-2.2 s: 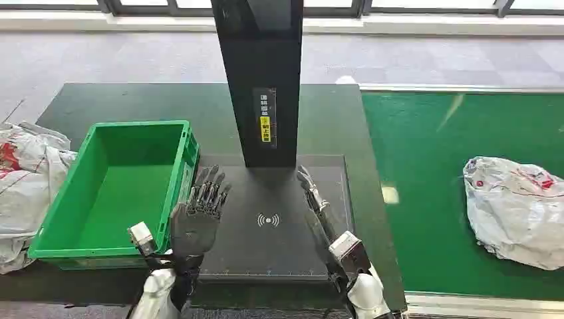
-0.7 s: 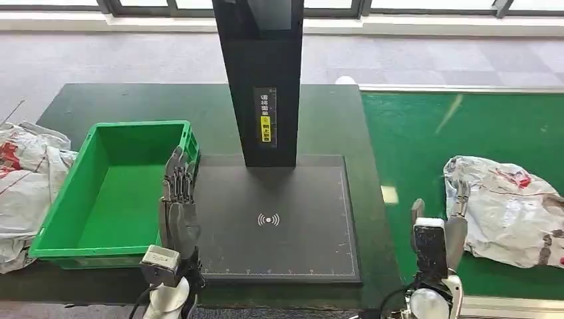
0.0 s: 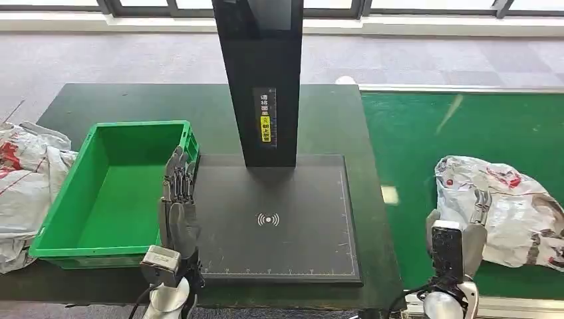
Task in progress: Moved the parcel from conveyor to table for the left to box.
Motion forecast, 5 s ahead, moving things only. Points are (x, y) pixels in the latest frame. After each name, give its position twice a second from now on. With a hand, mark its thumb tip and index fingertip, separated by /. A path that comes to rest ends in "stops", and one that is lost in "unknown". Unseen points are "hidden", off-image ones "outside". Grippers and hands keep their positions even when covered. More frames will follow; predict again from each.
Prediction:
crumpled white sack with red print: (500, 211) (492, 210) (489, 211) (482, 212) (466, 198) (448, 174) (376, 175) (304, 176) (286, 194) (286, 201) (290, 202)
white printed sack with drawstring: hidden hidden hidden hidden hidden hidden hidden (561, 195) (559, 199) (558, 205) (556, 212)
left robot hand: (175, 205)/(177, 150) (178, 204)/(183, 152) (184, 208)/(189, 160) (189, 210)/(194, 166) (192, 211)/(196, 167) (192, 212)/(196, 167) (196, 203)/(201, 157) (199, 193)/(206, 147) (204, 185)/(210, 142) (201, 181)/(206, 140) (201, 185)/(204, 142)
right robot hand: (434, 211)/(479, 190) (464, 235)/(502, 207) (474, 245)/(503, 225) (466, 244)/(486, 234) (454, 228)/(471, 220) (442, 202)/(463, 193) (368, 201)/(393, 191) (293, 200)/(324, 188) (263, 210)/(290, 195) (258, 219)/(276, 200) (273, 216)/(291, 193)

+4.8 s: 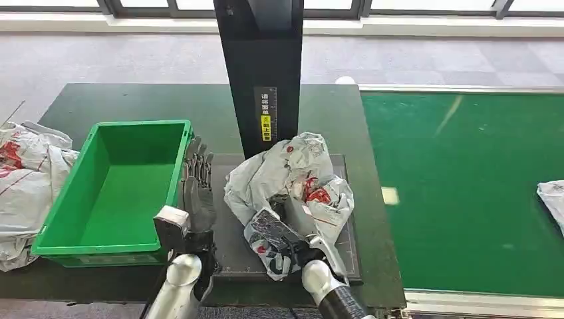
crumpled white sack with red print: (288, 200) (292, 205) (296, 209) (300, 214) (297, 217) (295, 220) (293, 223) (271, 203) (217, 180) (150, 133) (131, 125)
white printed sack with drawstring: (557, 210) (556, 214) (555, 219) (553, 223) (551, 226) (549, 229) (546, 232) (543, 234) (539, 235) (535, 236) (530, 236)
left robot hand: (190, 179)/(196, 138) (218, 193)/(217, 148) (246, 207)/(239, 158) (273, 221)/(261, 168) (279, 233)/(270, 189) (285, 245)/(279, 209) (291, 256)/(288, 230) (248, 238)/(241, 217) (186, 205)/(165, 191) (131, 149)/(106, 144) (119, 126)/(93, 111)
right robot hand: (262, 217)/(275, 198) (290, 216)/(315, 184) (319, 215)/(355, 171) (347, 214)/(396, 157) (350, 213)/(402, 156) (352, 212)/(408, 155) (355, 211)/(414, 153) (365, 213)/(424, 155) (369, 211)/(426, 152) (362, 203)/(417, 143) (357, 202)/(409, 142)

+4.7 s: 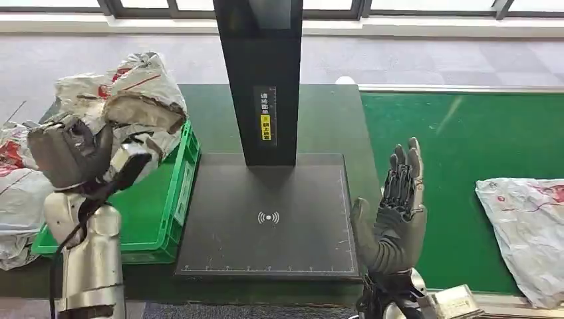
crumpled white sack with red print: (123, 115) (137, 132) (150, 149) stops
white printed sack with drawstring: (533, 236) (527, 236) (522, 235) (517, 235) (514, 235) (512, 235) (511, 235) (512, 235) (509, 234) (477, 219) (426, 189)
left robot hand: (109, 126)/(82, 125) (125, 126)/(100, 102) (141, 126)/(118, 79) (115, 114)/(74, 72) (132, 142)/(110, 99) (159, 182)/(165, 136) (182, 198)/(201, 155) (204, 208)/(231, 170) (218, 215)/(250, 181) (215, 219)/(245, 184) (208, 222)/(237, 186)
right robot hand: (360, 200)/(413, 139) (355, 204)/(407, 144) (350, 208)/(400, 148) (349, 216)/(401, 156) (368, 208)/(416, 159) (392, 196)/(436, 161) (435, 220)/(470, 194) (482, 253)/(508, 236) (508, 272)/(527, 261) (476, 244)/(493, 232) (427, 209)/(446, 197)

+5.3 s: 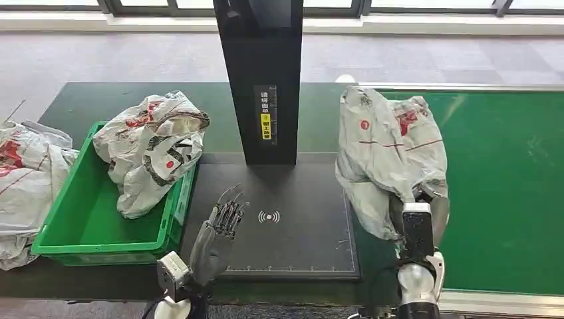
white printed sack with drawstring: (393, 163) (343, 157) (312, 179) (282, 201) (274, 206) (271, 197) (269, 189) (268, 191) (273, 211) (286, 223) (282, 229)
left robot hand: (206, 223)/(235, 187) (207, 223)/(238, 187) (203, 219)/(231, 180) (198, 214)/(224, 174) (186, 217)/(207, 174) (129, 225)/(142, 169) (73, 233)/(77, 163) (54, 233)/(51, 160) (72, 230)/(72, 161) (83, 229)/(85, 161) (119, 226)/(121, 162)
right robot hand: (397, 199)/(421, 189) (347, 204)/(376, 191) (312, 218)/(338, 201) (276, 233)/(300, 211) (269, 238)/(293, 214) (274, 235)/(299, 208) (280, 231)/(304, 203) (282, 231)/(304, 201) (283, 234)/(299, 204) (300, 225)/(313, 188) (334, 217)/(348, 177)

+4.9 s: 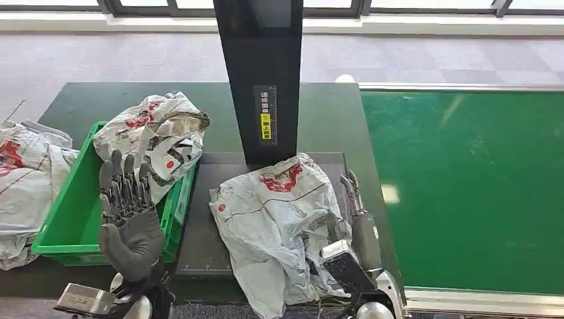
white printed sack with drawstring: (282, 229) (282, 229) (286, 229) (290, 231) (291, 236) (279, 231) (273, 231) (174, 198) (140, 153) (140, 133) (154, 146)
left robot hand: (106, 226)/(106, 162) (174, 224)/(181, 160) (241, 248)/(246, 198) (282, 264)/(284, 229) (282, 270)/(281, 244) (273, 257)/(268, 235) (248, 263)/(229, 243) (158, 247)/(127, 224) (128, 201)/(100, 173) (138, 161)/(117, 137) (169, 152)/(153, 138)
right robot hand: (330, 218)/(343, 177) (348, 217)/(371, 177) (365, 209)/(407, 166) (376, 202)/(430, 158) (377, 199)/(432, 155) (375, 201)/(429, 154) (375, 198)/(429, 151) (379, 193)/(433, 149) (373, 192)/(426, 148) (368, 193)/(419, 148) (368, 196)/(419, 151)

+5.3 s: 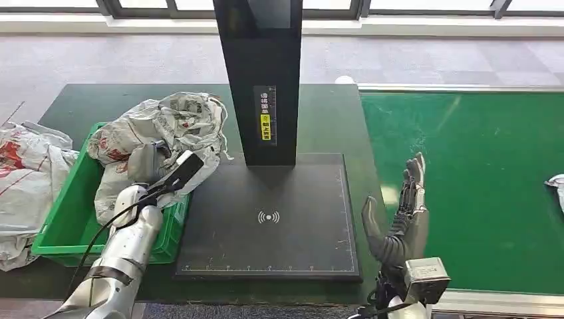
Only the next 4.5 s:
stained white sack: (560, 191) (559, 197) (558, 204) (556, 209) (555, 214) (553, 218) (551, 222) (547, 226) (543, 228) (539, 230)
left robot hand: (175, 157)/(162, 145) (176, 157)/(164, 148) (172, 150)/(156, 141) (120, 157)/(88, 129) (117, 157)/(85, 122) (126, 182)/(119, 138) (136, 225)/(165, 167) (132, 227)/(160, 170) (131, 228)/(158, 171) (129, 230)/(155, 172)
right robot hand: (369, 198)/(420, 153) (375, 201)/(425, 158) (375, 202)/(425, 159) (377, 207)/(428, 165) (379, 209)/(431, 167) (381, 210)/(433, 168) (383, 211)/(436, 169) (386, 211)/(439, 169) (388, 209)/(442, 169) (391, 202)/(445, 164)

